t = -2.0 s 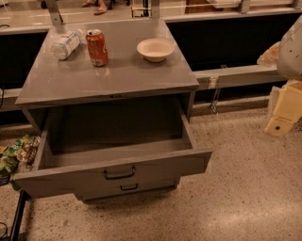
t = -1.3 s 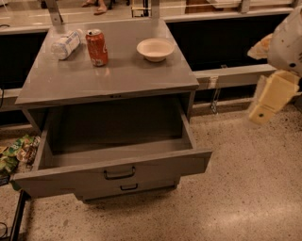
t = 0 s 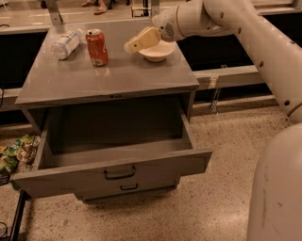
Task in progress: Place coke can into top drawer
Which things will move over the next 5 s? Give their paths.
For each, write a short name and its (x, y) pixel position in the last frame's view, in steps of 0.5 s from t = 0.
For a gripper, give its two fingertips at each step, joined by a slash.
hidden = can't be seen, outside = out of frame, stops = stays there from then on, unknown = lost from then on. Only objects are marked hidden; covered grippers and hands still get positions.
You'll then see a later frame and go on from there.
red coke can: (97, 48) (97, 48) (97, 48) (97, 48) (97, 48) (97, 48) (95, 46) (99, 46) (112, 46) (123, 48) (131, 56)
robot gripper with yellow fingers: (125, 48)/(150, 22) (121, 51)/(145, 24) (112, 57)/(133, 31) (103, 56)/(120, 33) (93, 56)/(108, 36) (86, 53)/(98, 38) (83, 48)/(90, 40) (88, 48)/(94, 40) (101, 48)/(107, 40) (112, 52)/(118, 42) (119, 60)/(125, 50)

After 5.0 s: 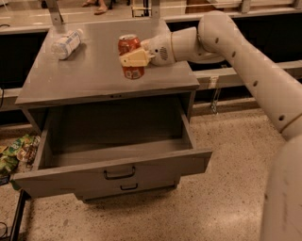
red coke can: (131, 56) (133, 70) (133, 80) (132, 87) (125, 105) (117, 122) (114, 127) (105, 131) (100, 137) (97, 143) (98, 145)
robot gripper with yellow fingers: (119, 60)/(125, 50) (120, 74)/(126, 63) (120, 83)/(125, 72) (119, 90)/(124, 80) (113, 108)/(117, 99) (107, 126)/(111, 117) (103, 131)/(108, 122) (95, 136)/(100, 127) (91, 142)/(95, 132) (87, 152)/(92, 134) (88, 156)/(95, 128)

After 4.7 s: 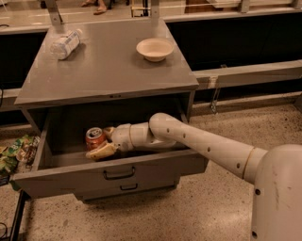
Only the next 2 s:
robot gripper with yellow fingers: (86, 156)/(93, 132) (88, 155)/(96, 127) (93, 153)/(98, 122) (99, 147)/(101, 121) (102, 132)/(103, 124)

